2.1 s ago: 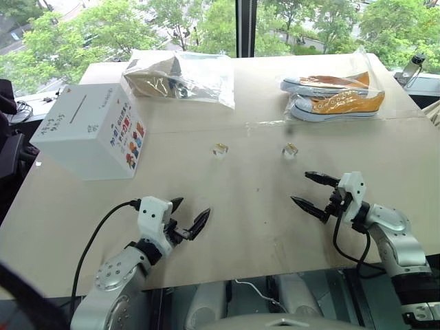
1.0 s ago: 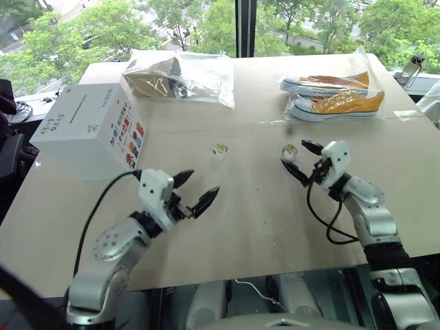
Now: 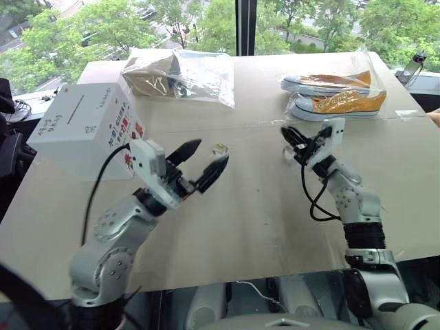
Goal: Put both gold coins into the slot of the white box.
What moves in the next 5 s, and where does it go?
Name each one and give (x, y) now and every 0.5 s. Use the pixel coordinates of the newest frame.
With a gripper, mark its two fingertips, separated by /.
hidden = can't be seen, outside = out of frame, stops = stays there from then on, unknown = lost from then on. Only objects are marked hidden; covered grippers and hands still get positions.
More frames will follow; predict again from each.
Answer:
gold coin: (285, 130) (266, 113) (253, 103) (244, 95) (245, 95) (243, 97) (241, 97) (241, 97) (241, 98) (236, 96) (186, 60)
left gripper: (201, 140)/(229, 155) (212, 117)/(231, 123) (223, 101)/(233, 104) (233, 89)/(236, 89) (239, 89)/(241, 90) (235, 86)/(237, 87) (229, 87)/(231, 87) (232, 91)/(234, 91) (235, 93)/(237, 93) (230, 92)/(232, 92) (178, 54)/(181, 54)
right gripper: (281, 129)/(286, 126) (263, 110)/(265, 108) (250, 98)/(252, 96) (240, 89)/(242, 87) (241, 89)/(243, 87) (239, 90)/(242, 88) (236, 91)/(239, 89) (236, 91)/(239, 89) (238, 92)/(240, 90) (240, 95)/(244, 93) (248, 111)/(255, 102)

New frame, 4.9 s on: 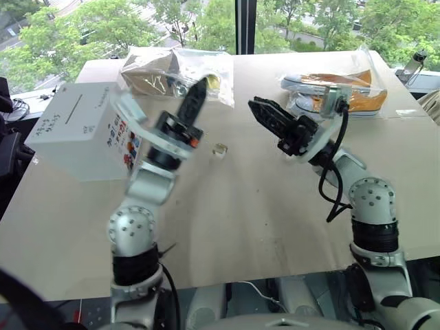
gold coin: (221, 147) (221, 147) (221, 147) (221, 147) (218, 147) (214, 147) (211, 147) (203, 138) (188, 117) (179, 111) (166, 102)
left gripper: (205, 78)/(207, 78) (140, 71)/(143, 71) (93, 92)/(96, 93) (66, 104)/(69, 107) (95, 128)/(103, 133) (128, 156)/(142, 164) (148, 170)/(165, 180) (149, 151)/(166, 158) (158, 113)/(168, 114) (171, 96)/(173, 96) (160, 83)/(163, 83)
right gripper: (248, 102)/(254, 97) (245, 114)/(251, 102) (241, 118)/(247, 101) (239, 120)/(245, 101) (227, 130)/(234, 113) (213, 142)/(222, 128) (205, 149)/(213, 138) (200, 138)/(203, 135) (186, 118)/(190, 114) (177, 111)/(180, 108) (180, 117)/(185, 111)

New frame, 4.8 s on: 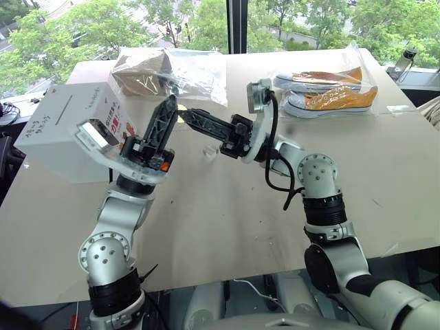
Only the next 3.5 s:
gold coin: (179, 113) (147, 85) (78, 67) hidden hidden hidden hidden hidden
left gripper: (173, 95)/(175, 96) (142, 65)/(145, 65) (77, 48)/(80, 49) (58, 84)/(61, 86) (49, 103)/(52, 106) (60, 99)/(64, 102) (61, 88)/(83, 91) (137, 150)/(162, 159)
right gripper: (177, 113)/(181, 110) (183, 122)/(190, 111) (190, 114)/(200, 93) (190, 120)/(199, 96) (190, 123)/(199, 98) (191, 122)/(201, 98) (194, 123)/(203, 99) (242, 162)/(250, 141)

